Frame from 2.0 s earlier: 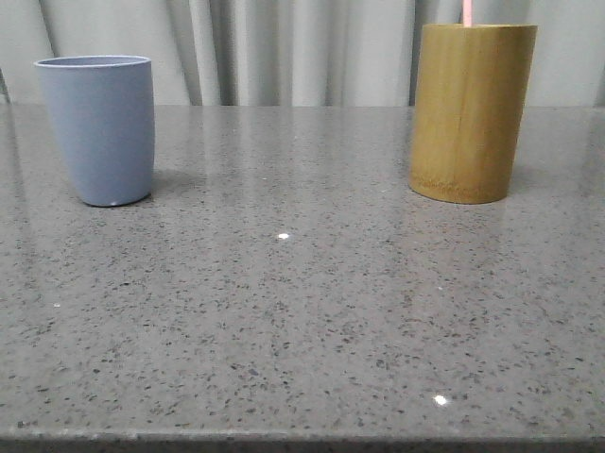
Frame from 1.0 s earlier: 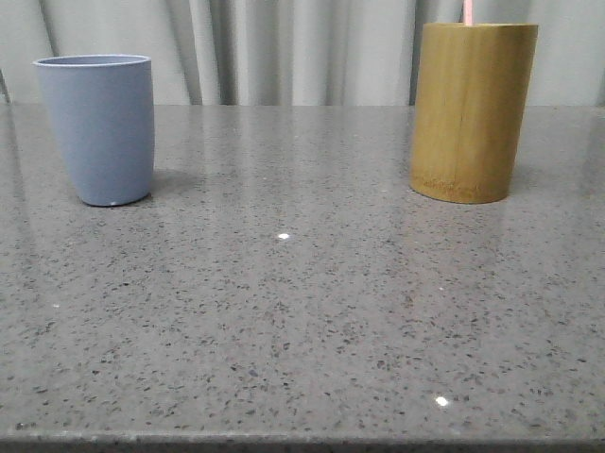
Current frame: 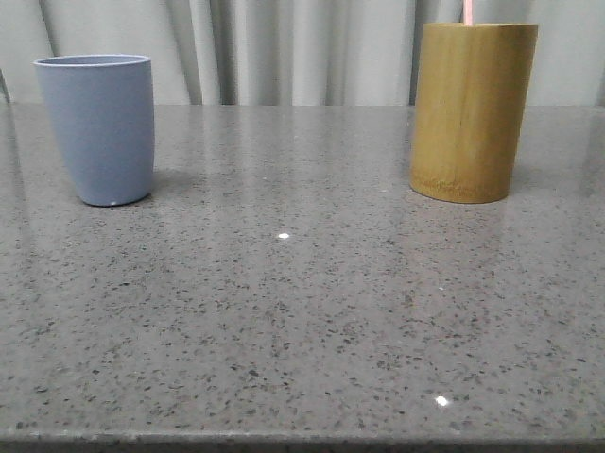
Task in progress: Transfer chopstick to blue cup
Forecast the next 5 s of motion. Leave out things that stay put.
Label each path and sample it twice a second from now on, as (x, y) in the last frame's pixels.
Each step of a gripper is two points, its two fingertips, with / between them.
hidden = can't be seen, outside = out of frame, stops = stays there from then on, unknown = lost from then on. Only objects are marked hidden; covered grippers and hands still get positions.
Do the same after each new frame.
blue cup: (101, 129) (101, 129) (101, 129) (101, 129) (105, 121) (196, 107) (265, 101) (269, 109) (273, 118) stops
left gripper: outside outside outside (47, 102)/(95, 87) (47, 96)/(73, 87) (142, 87)/(162, 79) (213, 82)/(232, 73) outside outside outside outside

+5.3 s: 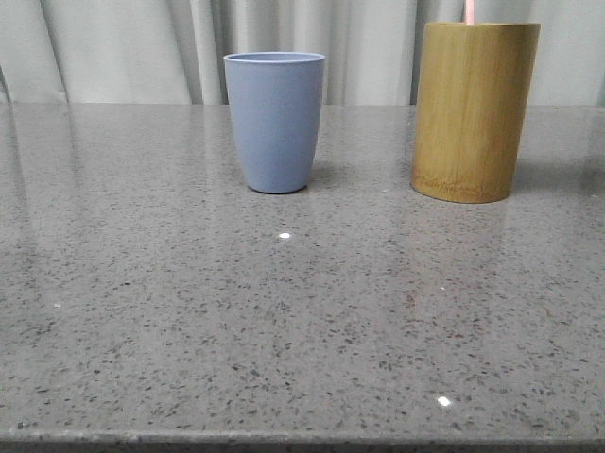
pink chopstick: (468, 68) (468, 68) (469, 59) (472, 24) hidden (292, 30) (261, 60) (251, 68) (256, 68) stops

